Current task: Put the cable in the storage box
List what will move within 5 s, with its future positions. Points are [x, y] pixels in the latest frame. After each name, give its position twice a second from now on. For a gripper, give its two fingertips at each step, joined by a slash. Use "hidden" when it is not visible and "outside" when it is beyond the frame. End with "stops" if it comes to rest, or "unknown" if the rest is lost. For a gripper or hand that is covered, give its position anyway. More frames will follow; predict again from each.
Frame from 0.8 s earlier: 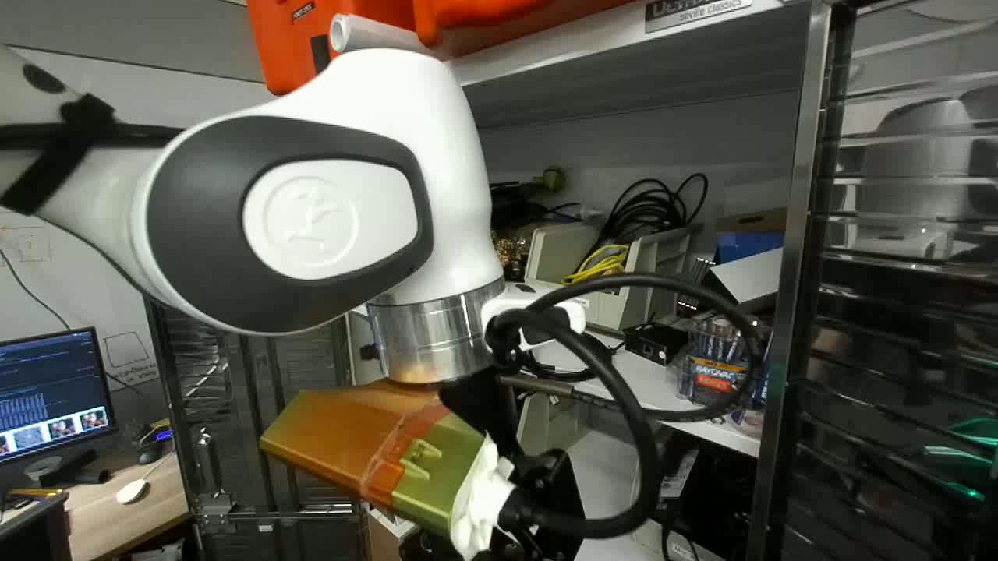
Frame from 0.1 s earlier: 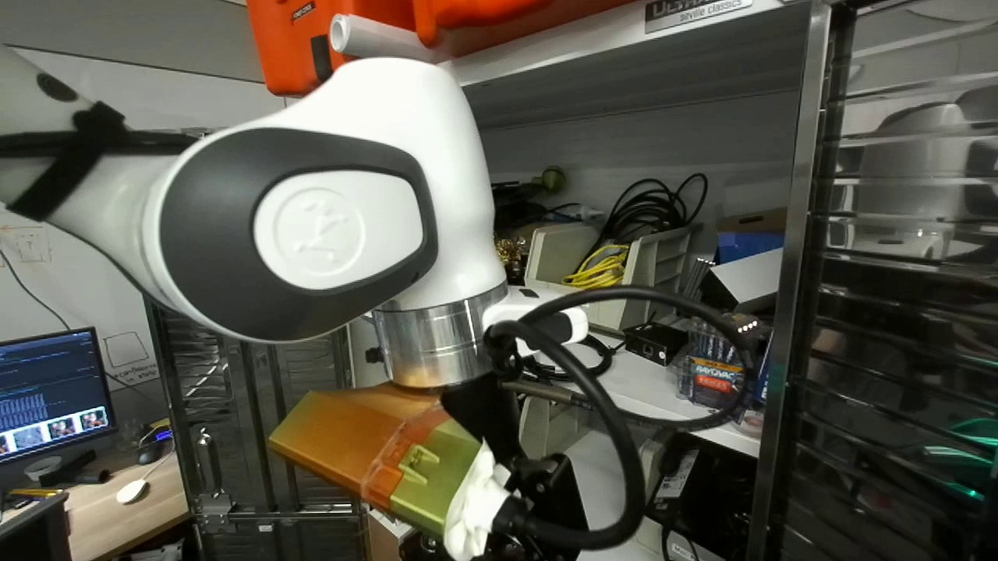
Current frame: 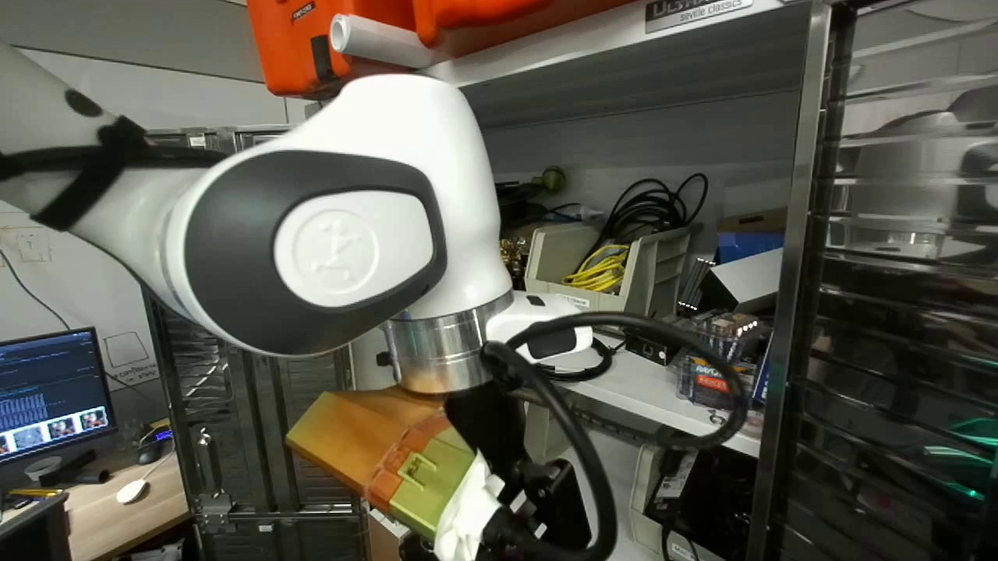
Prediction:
coiled black cable: [563, 357] [563, 357] [563, 357] [562, 357] [560, 357] [552, 357] [538, 357] [546, 326] [564, 272] [576, 244] [587, 240]
gripper: outside/[463, 538] [588, 521]/[528, 471] [618, 410]/[570, 372] [603, 379]/[562, 348] [594, 391]/[558, 362] [568, 386]/[554, 375] [571, 379]/[563, 375] [575, 338]/[569, 336] [592, 254]/[586, 252] [598, 235]/[592, 234] [599, 235]/[594, 234]

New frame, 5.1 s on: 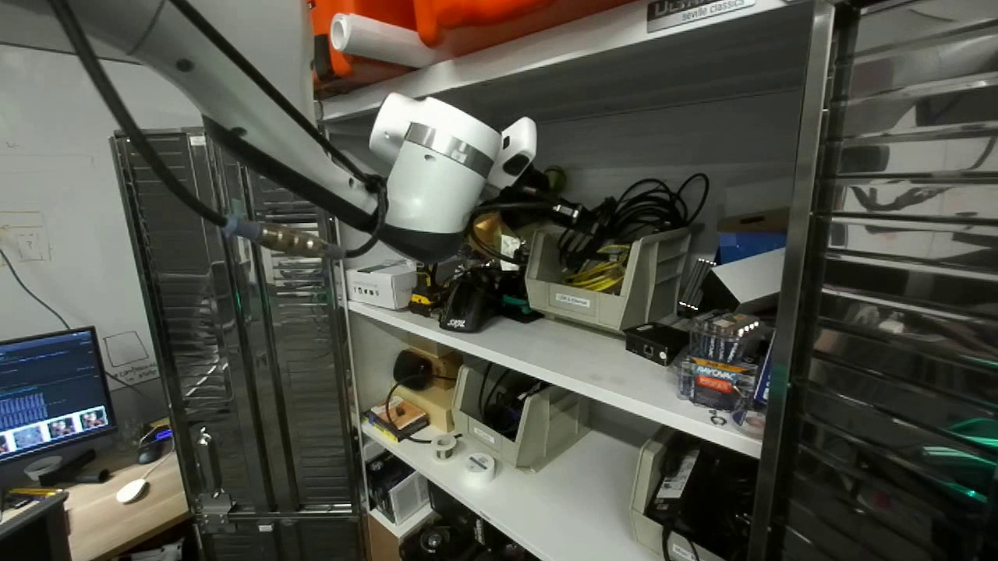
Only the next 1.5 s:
coiled black cable: [591, 240] [606, 253] stops
gripper: [604, 234]/[599, 233] [614, 242]/[602, 238] [602, 240]/[573, 229] [552, 286]/[514, 269]

